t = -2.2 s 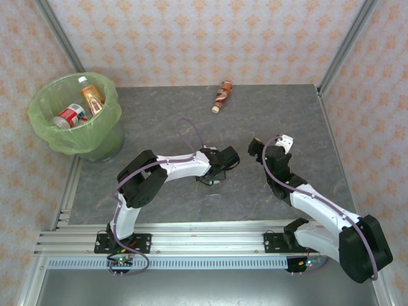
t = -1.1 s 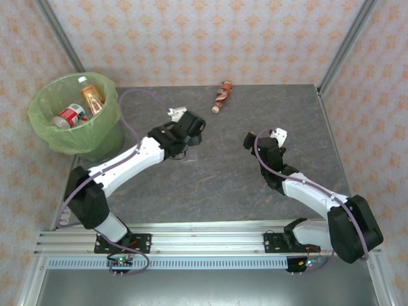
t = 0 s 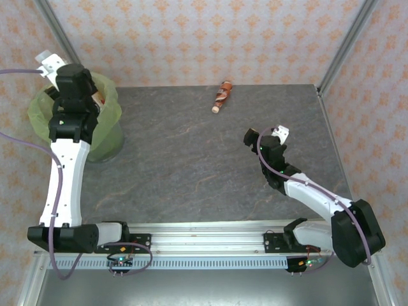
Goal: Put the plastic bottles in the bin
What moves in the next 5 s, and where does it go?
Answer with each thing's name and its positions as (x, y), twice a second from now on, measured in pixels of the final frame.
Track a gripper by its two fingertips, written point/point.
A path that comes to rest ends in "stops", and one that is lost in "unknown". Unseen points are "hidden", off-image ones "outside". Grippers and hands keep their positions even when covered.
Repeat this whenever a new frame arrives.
clear bottle with white label: (61, 82) (64, 95) (71, 101) stops
brown coffee bottle: (222, 96) (222, 96) (222, 96) (222, 96) (222, 96) (222, 96) (222, 96) (222, 96) (221, 96) (217, 92) (214, 81)
robot's left gripper: (56, 85)/(74, 73) (40, 92)/(54, 79) (44, 94)/(59, 78) (56, 95)/(73, 74) (90, 91)/(106, 71) (133, 104)/(151, 89) (137, 115)/(154, 101) (135, 116)/(153, 102) (135, 118)/(154, 104) stops
robot's right gripper: (253, 131)/(274, 140) (255, 132)/(275, 141) (256, 134)/(277, 143) (253, 134)/(273, 142) (231, 120)/(251, 127) (216, 108)/(233, 114) (212, 101)/(224, 106) (212, 106)/(222, 110) (216, 107)/(221, 110) (208, 109)/(214, 110) (212, 94)/(218, 95)

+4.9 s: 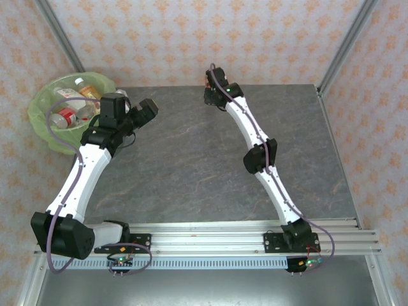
brown coffee bottle: (213, 85) (219, 69) (215, 86) (203, 105) (198, 107) (193, 110) (193, 111) (189, 110) (169, 107) (130, 97) (89, 86)
robot's left gripper: (134, 120)/(152, 107) (150, 117)/(167, 106) (165, 110)/(178, 100) (182, 108)/(192, 99) (193, 108)/(204, 99) (194, 107)/(203, 102) (195, 108)/(203, 103) (192, 107)/(200, 103) (167, 101)/(178, 97) (112, 85)/(128, 82) (62, 82)/(79, 76)
robot's right gripper: (209, 99)/(214, 99) (219, 87)/(225, 86) (221, 109)/(227, 106) (210, 130)/(215, 128) (203, 129)/(207, 127) (200, 132)/(204, 129) (200, 133)/(204, 130) (201, 137)/(214, 128) (225, 125)/(248, 124) (241, 125)/(265, 130) (246, 125)/(269, 131)

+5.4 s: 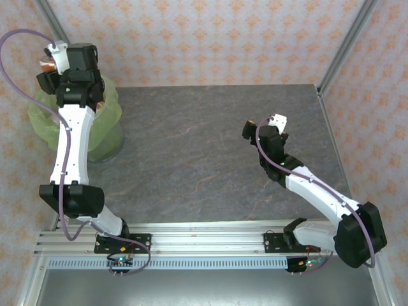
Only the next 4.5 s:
brown coffee bottle: (56, 76) (52, 90) (60, 110) (67, 117) stops
robot's left gripper: (42, 79)/(57, 74) (33, 99)/(47, 93) (32, 114)/(53, 102) (40, 112)/(62, 93) (99, 99)/(122, 87) (130, 120)/(153, 121) (135, 138)/(156, 141) (128, 147)/(150, 147) (119, 143)/(141, 140) (119, 143)/(141, 140)
robot's right gripper: (252, 123)/(275, 130) (252, 116)/(275, 125) (250, 117)/(273, 125) (250, 117)/(272, 125) (251, 117)/(274, 124) (272, 122)/(296, 130) (295, 137)/(317, 147) (283, 142)/(305, 147) (283, 141)/(305, 147) (276, 140)/(297, 145)

